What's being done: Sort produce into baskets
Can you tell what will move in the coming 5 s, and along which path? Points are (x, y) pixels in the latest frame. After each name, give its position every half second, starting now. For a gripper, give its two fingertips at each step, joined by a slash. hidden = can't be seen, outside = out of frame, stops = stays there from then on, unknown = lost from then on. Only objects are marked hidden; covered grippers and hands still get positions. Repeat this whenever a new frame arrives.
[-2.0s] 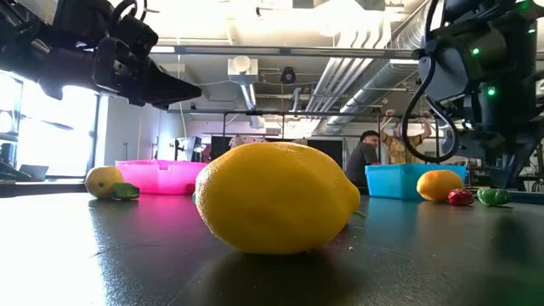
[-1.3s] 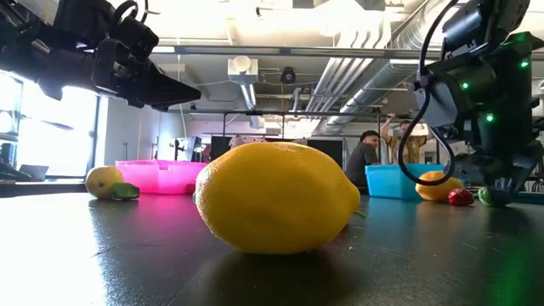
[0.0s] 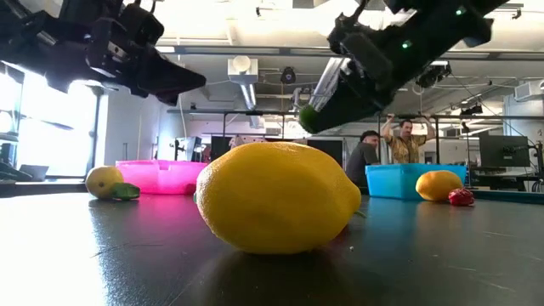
round green pepper: (311, 119) (299, 109) (294, 105) (294, 105) (287, 113) (219, 99) (151, 85) hidden hidden hidden hidden
left gripper: (206, 81)/(204, 82) (245, 89)/(242, 90) (272, 89)/(268, 91) (292, 84)/(287, 88) (287, 93)/(285, 94) (222, 81)/(219, 82) (156, 70)/(153, 70) outside outside outside outside
right gripper: (311, 130)/(310, 121) (301, 120)/(299, 112) (296, 116)/(294, 109) (296, 116)/(294, 109) (294, 116)/(292, 110) (295, 117)/(292, 109) (296, 117)/(292, 109) (295, 119)/(292, 111) (295, 119)/(292, 111) (298, 122)/(294, 115) (300, 125)/(296, 119)

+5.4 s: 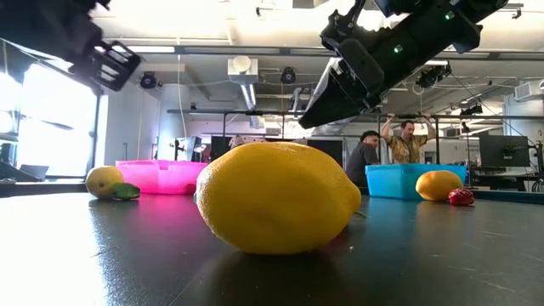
yellow-orange citrus fruit: hidden hidden hidden hidden hidden hidden hidden hidden hidden (341, 135) (404, 139)
left gripper: (85, 75)/(78, 71) (122, 78)/(117, 77) (158, 82)/(156, 82) (188, 87)/(187, 88) (186, 96)/(185, 97) (185, 103)/(184, 104) (184, 105)/(183, 105) (183, 108)/(182, 109) (181, 113)/(180, 114) stops
right gripper: (303, 128)/(298, 122) (304, 136)/(300, 131) (306, 144)/(302, 140) (305, 149)/(302, 145) (296, 139)/(294, 135) (289, 140)/(289, 136) (286, 160)/(290, 156) (286, 172)/(291, 169) (295, 159)/(300, 156) (337, 133)/(343, 129) (398, 137)/(406, 133)

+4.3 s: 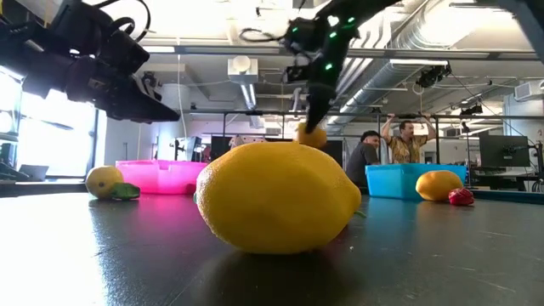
yellow-orange citrus fruit: (311, 136) (385, 134) (416, 154) (413, 163) hidden hidden hidden hidden hidden hidden hidden
right gripper: (308, 133)/(313, 129) (380, 131)/(387, 128) (408, 155)/(417, 150) (405, 166)/(413, 161) (403, 181)/(411, 177) (402, 168)/(407, 163) (384, 150)/(387, 146) outside outside outside outside

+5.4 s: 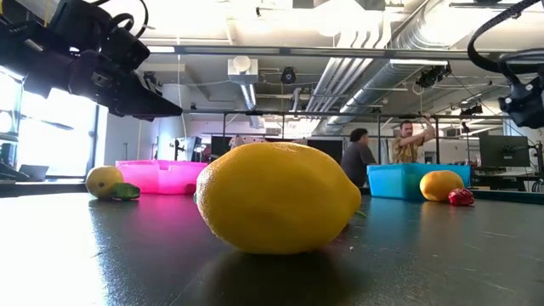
red pepper: hidden (486, 177) (316, 150) (238, 139) (190, 141) (193, 149) (196, 157) hidden hidden hidden hidden
left gripper: (182, 111)/(181, 111) (188, 95)/(187, 96) (183, 91)/(182, 92) (183, 92)/(182, 93) (182, 109)/(181, 110) (177, 100)/(176, 101) (172, 92)/(171, 93) (172, 91)/(171, 92) (172, 93)/(171, 94) (172, 96)/(171, 96) (171, 104)/(170, 104)
right gripper: outside (478, 177)/(486, 170) (310, 146)/(318, 143) (234, 135)/(240, 134) (186, 138)/(193, 136) (188, 146)/(196, 144) (190, 154)/(199, 153) (190, 159)/(206, 159) (185, 162)/(197, 162) (179, 166)/(188, 165) (208, 135)/(215, 134)

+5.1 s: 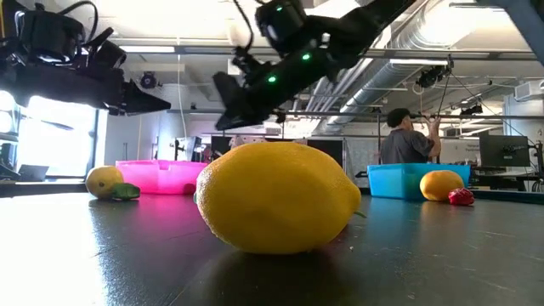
left gripper: (171, 105)/(170, 106) (168, 119)/(168, 118) (165, 132)/(167, 129) (151, 154)/(154, 151) (139, 187)/(140, 182) outside outside outside outside outside (49, 105)/(56, 101)
right gripper: (216, 128)/(222, 127) (231, 138)/(237, 137) (246, 148)/(253, 147) (252, 154)/(259, 152) stops

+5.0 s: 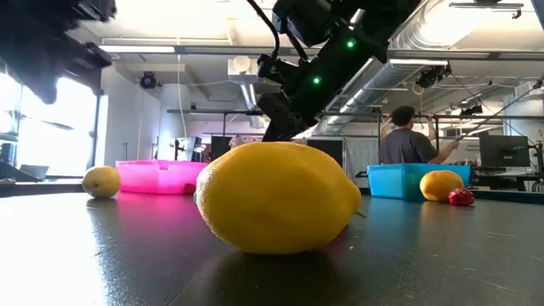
red pepper: hidden hidden hidden hidden hidden hidden hidden hidden (202, 143) (165, 151) (167, 158)
left gripper: (47, 103)/(54, 99) (82, 137)/(94, 136) (95, 163)/(125, 157) (141, 166)/(173, 161) (195, 168)/(221, 165) (226, 186)/(244, 180) (231, 190)/(242, 187) (227, 160)/(234, 157) (198, 141)/(204, 138) (163, 150)/(169, 147) (165, 156)/(170, 154)
right gripper: (256, 155)/(262, 153) (257, 156)/(263, 154) (272, 166)/(278, 163) (289, 166)/(295, 163) (303, 158)/(307, 155) (309, 149)/(312, 146) stops

